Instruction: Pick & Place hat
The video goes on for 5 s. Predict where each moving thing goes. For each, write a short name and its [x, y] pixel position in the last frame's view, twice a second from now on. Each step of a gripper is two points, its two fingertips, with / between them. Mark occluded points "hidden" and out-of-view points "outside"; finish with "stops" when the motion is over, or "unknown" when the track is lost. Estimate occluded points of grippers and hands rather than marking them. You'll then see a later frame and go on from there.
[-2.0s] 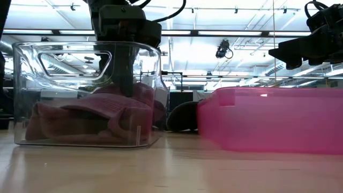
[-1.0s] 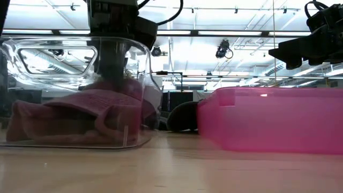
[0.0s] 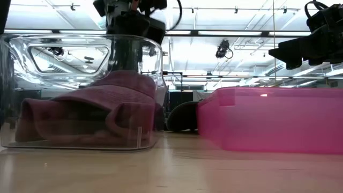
robot's left gripper: [138, 69]/[141, 60] [141, 29]/[142, 18] [143, 27]/[141, 18] [142, 18]/[138, 9] [118, 10]/[112, 2] [110, 8]/[104, 1] [95, 3]/outside [84, 3]/outside [91, 18]/[86, 13] [98, 38]/[95, 35] [97, 44]/[94, 41]

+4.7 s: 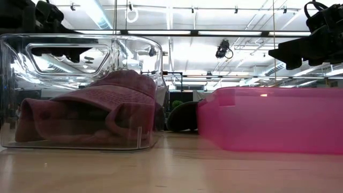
robot's left gripper: [97, 41]/[94, 38] [97, 51]/[94, 48] [95, 65]/[92, 63] stops
robot's right gripper: [278, 47]/[268, 53] [278, 47]/[268, 53] [278, 47]/[268, 53] [278, 47]/[268, 53] [278, 47]/[268, 53] [278, 47]/[268, 53] [269, 27]/[268, 27] outside outside outside outside

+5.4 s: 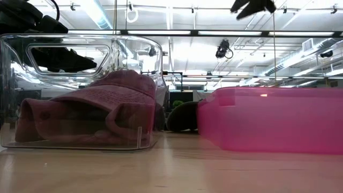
robot's right gripper: [230, 13]/[236, 20] [220, 48]/[226, 54] [212, 68]/[218, 72] [205, 75]/[212, 81] [187, 63]/[193, 69] [198, 75]/[201, 79] [197, 87]/[202, 91] [203, 100]/[208, 103] [199, 98]/[203, 102] [196, 98]/[199, 102] [198, 103]/[199, 105]

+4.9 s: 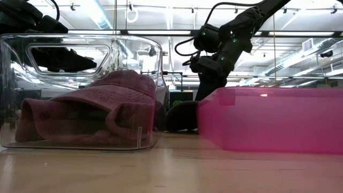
dark grey cap: [202, 116] [203, 113] [213, 92] [229, 86] [245, 71] [258, 83] [268, 93] [270, 110] [271, 117] [274, 120] [277, 122]
robot's right gripper: [196, 102]/[199, 105] [200, 98]/[200, 98] [211, 74]/[211, 74] [230, 68]/[230, 68] [250, 51]/[250, 51] [276, 64]/[276, 64] [268, 68]/[267, 68] [262, 70]/[258, 71] [270, 76]/[261, 79] [269, 94]/[264, 94] [271, 115]/[268, 115]

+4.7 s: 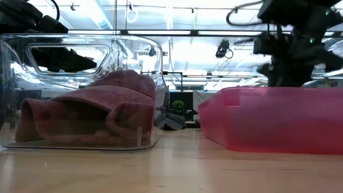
dark grey cap: [224, 119] [224, 119] [224, 119] [224, 119] [224, 119] [224, 119] [222, 117] [223, 106] [224, 95] [229, 84] [250, 78]
robot's right gripper: [272, 103]/[268, 103] [268, 115]/[265, 115] [246, 97]/[244, 97] [226, 82]/[228, 83] [222, 94]/[230, 96] [221, 115]/[229, 117] [214, 111]/[220, 113] [219, 114]/[220, 114] [218, 101]/[218, 101] [225, 65]/[225, 65] [247, 57]/[247, 57]

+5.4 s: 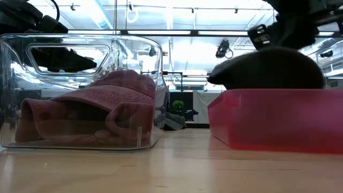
pink plastic bin: [283, 121] [283, 121] [278, 121] [276, 121] [274, 121] stops
dark grey cap: [280, 122] [280, 122] [276, 128] [273, 128] [271, 128] stops
dark grey cap: [267, 72] [271, 103] [272, 118] [270, 118] [268, 117] stops
robot's right gripper: [270, 59]/[270, 59] [282, 85]/[282, 85] [270, 107]/[269, 107] [264, 104]/[264, 104] [255, 81]/[247, 83] [203, 61]/[199, 59] [188, 56]/[190, 57] [175, 71]/[178, 71] [163, 94]/[167, 94] [163, 98]/[165, 98] [164, 100]/[166, 99]

